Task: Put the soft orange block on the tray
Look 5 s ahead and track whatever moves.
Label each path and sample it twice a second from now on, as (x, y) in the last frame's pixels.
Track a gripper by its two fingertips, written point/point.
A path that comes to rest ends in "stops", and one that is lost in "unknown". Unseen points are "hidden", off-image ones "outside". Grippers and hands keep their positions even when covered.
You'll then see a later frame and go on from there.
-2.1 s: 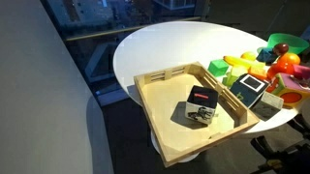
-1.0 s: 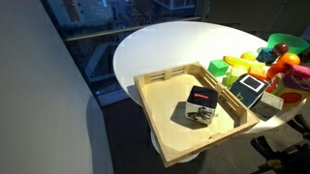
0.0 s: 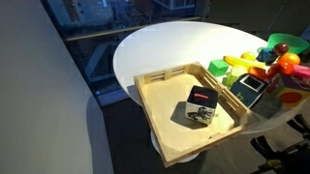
gripper: outside outside outside outside outside outside outside (297, 61)/outside (290, 64)/(300, 80) (291, 66)/(300, 83) (295, 69)/(306, 85)

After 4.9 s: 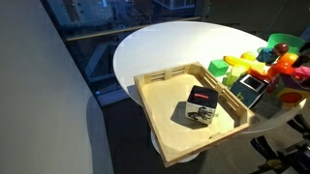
soft orange multicolored block: (291, 90) (291, 90) (291, 90) (291, 90) (291, 86) (292, 82) (292, 78) (289, 69) (284, 67) (275, 62) (259, 59)
gripper: (295, 69)/(306, 85) (296, 69)/(307, 86) (295, 70)/(307, 87) (293, 74)/(304, 91) (288, 80)/(294, 92) (293, 82)/(297, 90) (300, 72)/(303, 78) (299, 62)/(301, 69) (294, 62)/(296, 70) (287, 54)/(288, 61) (266, 53)/(267, 58)

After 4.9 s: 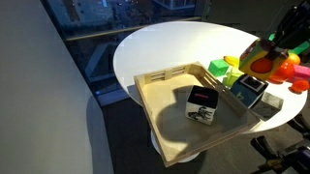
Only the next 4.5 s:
soft orange multicolored block: (262, 59) (241, 58) (226, 64) (200, 77) (199, 81) (197, 82) stops
gripper: (269, 53)/(270, 58) (248, 51)/(248, 57) (232, 57)/(230, 62) (231, 55)/(223, 67) (233, 54)/(224, 67) (248, 51)/(238, 62) (270, 42)/(259, 51) (298, 32)/(285, 39) outside outside

